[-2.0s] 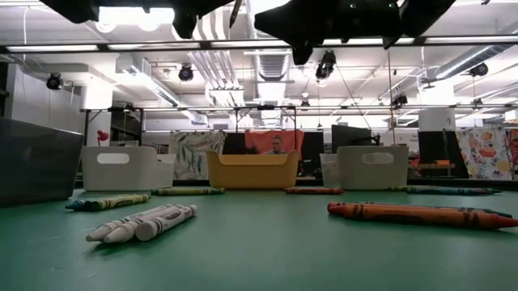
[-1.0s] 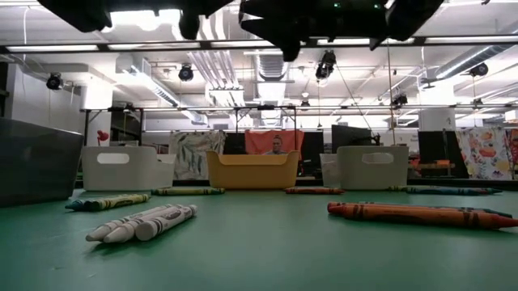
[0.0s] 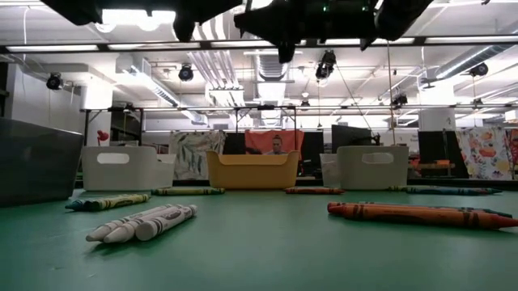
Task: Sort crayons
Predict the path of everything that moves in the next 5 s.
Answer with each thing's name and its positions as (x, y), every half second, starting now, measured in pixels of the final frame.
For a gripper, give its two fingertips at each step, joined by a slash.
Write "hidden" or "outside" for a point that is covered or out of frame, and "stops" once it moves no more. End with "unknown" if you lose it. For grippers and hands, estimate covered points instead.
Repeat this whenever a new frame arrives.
yellow crayon: (245, 12) (242, 91) (256, 151) hidden hidden hidden hidden hidden hidden hidden hidden
robot's left gripper: outside (199, 6)/outside (197, 13)/(202, 5) (198, 24)/(203, 16) (206, 63)/(212, 56) (212, 109)/(218, 105) (180, 168)/(180, 171) (185, 172)/(185, 174) (186, 182)/(185, 184) (184, 190)/(184, 193) (184, 192)/(184, 194)
robot's right gripper: (238, 25)/(238, 26) (243, 105)/(243, 105) (254, 152)/(255, 152) (256, 145)/(257, 144) (289, 97)/(290, 98) (318, 74)/(318, 77) (323, 76)/(323, 80) stops

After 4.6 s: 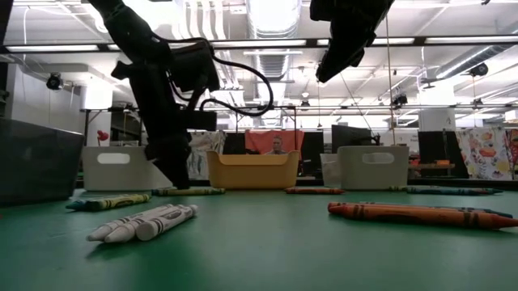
pale crayon: (180, 191) (180, 191) (180, 191) (180, 191) (179, 171) (177, 120) (151, 120) (138, 145) (134, 161) hidden hidden
robot's left gripper: (184, 191)/(184, 194) (184, 192)/(184, 195) (183, 193)/(183, 195) (183, 193)/(183, 195) (184, 188)/(184, 188) (180, 117)/(180, 118) (153, 121)/(153, 121) (141, 147)/(141, 147) (134, 163)/(135, 164) (140, 155)/(142, 157) (182, 98)/(185, 98)
robot's right gripper: (323, 77)/(322, 80) (323, 77)/(322, 80) (323, 77)/(323, 80) (323, 77)/(323, 80) (323, 77)/(323, 80) (324, 78)/(324, 81) (324, 78)/(324, 80) (324, 78)/(324, 80) (324, 78)/(324, 81) (325, 79)/(325, 81) (351, 73)/(353, 78)

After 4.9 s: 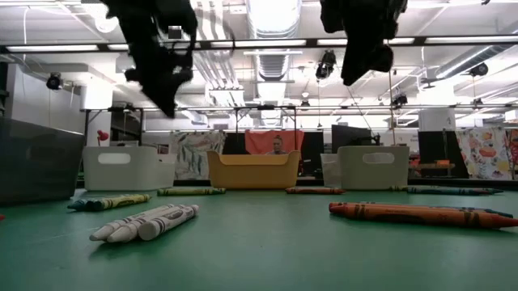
robot's left gripper: (171, 113)/(173, 114) (220, 42)/(221, 40) (222, 26)/(222, 24) (222, 26)/(222, 24) (222, 25)/(223, 23) (222, 25)/(222, 23) (222, 26)/(222, 24) (221, 27)/(222, 25) (224, 19)/(224, 16) stops
robot's right gripper: (346, 78)/(348, 82) (381, 65)/(383, 73) outside outside outside outside outside outside (451, 146)/(451, 146) (341, 114)/(341, 114) (338, 144)/(339, 143)

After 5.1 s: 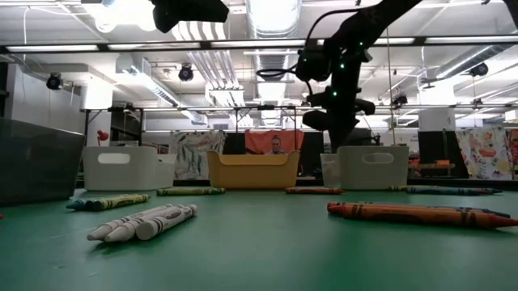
red-orange crayon: (1, 217) (1, 217) (1, 217) (1, 217) (1, 217) (1, 217) (1, 217) (3, 218) (7, 215) (21, 197) (22, 136)
robot's left gripper: (224, 18)/(225, 14) (220, 25)/(222, 20) (222, 37)/(224, 31) (184, 53)/(188, 44) (99, 35)/(105, 20) (39, 61)/(46, 53) outside/(2, 134) outside outside outside (7, 123)/(7, 123)
robot's right gripper: (335, 146)/(337, 145) (326, 136)/(328, 136) (293, 96)/(295, 96) (288, 85)/(289, 85) (286, 85)/(287, 86) (287, 86)/(288, 86) (289, 87)/(289, 87) (317, 111)/(316, 111) (319, 113)/(319, 113) stops

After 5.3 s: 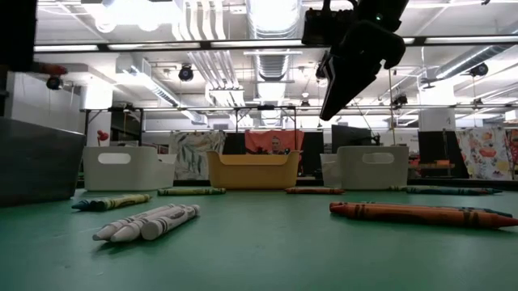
robot's left gripper: (22, 69)/(22, 69) (33, 63)/(33, 63) (9, 141)/(9, 141) outside/(0, 146) (109, 62)/(110, 61) (138, 61)/(137, 61) (165, 54)/(165, 54) (167, 53)/(166, 53) (168, 55)/(168, 55) (167, 55)/(166, 55) (161, 40)/(161, 40)
robot's right gripper: (326, 118)/(325, 119) (324, 114)/(323, 114) (319, 111)/(318, 112) (321, 112)/(320, 113) (340, 122)/(341, 123) (394, 130)/(395, 130) (417, 141)/(418, 140) (449, 158)/(449, 157) (433, 161)/(433, 160) (434, 171)/(436, 170) (442, 181)/(442, 179)

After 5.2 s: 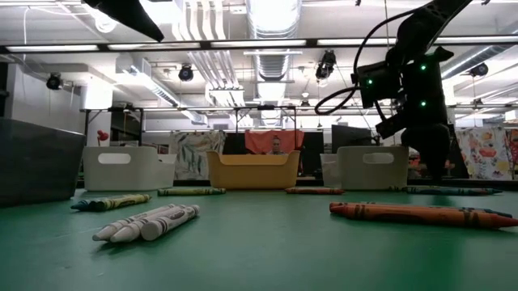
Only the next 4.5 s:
yellow crayon: (416, 189) (416, 189) (416, 189) (416, 189) (416, 189) (402, 172) (389, 156) (360, 137) (310, 115) (260, 94)
robot's left gripper: (161, 38)/(160, 38) (161, 39)/(160, 39) (161, 39)/(160, 39) (161, 39)/(160, 39) (161, 39)/(160, 39) (161, 39)/(160, 39) (161, 39)/(161, 38) (168, 35)/(169, 34) (171, 33)/(173, 32) (171, 34)/(173, 33)
robot's right gripper: (437, 179)/(438, 178) (436, 180)/(436, 179) (428, 181)/(430, 178) (427, 186)/(430, 183) (430, 190)/(434, 187) (433, 189)/(434, 189) (433, 176)/(433, 176) (303, 111)/(303, 111) (251, 118)/(252, 118) (248, 99)/(253, 102)

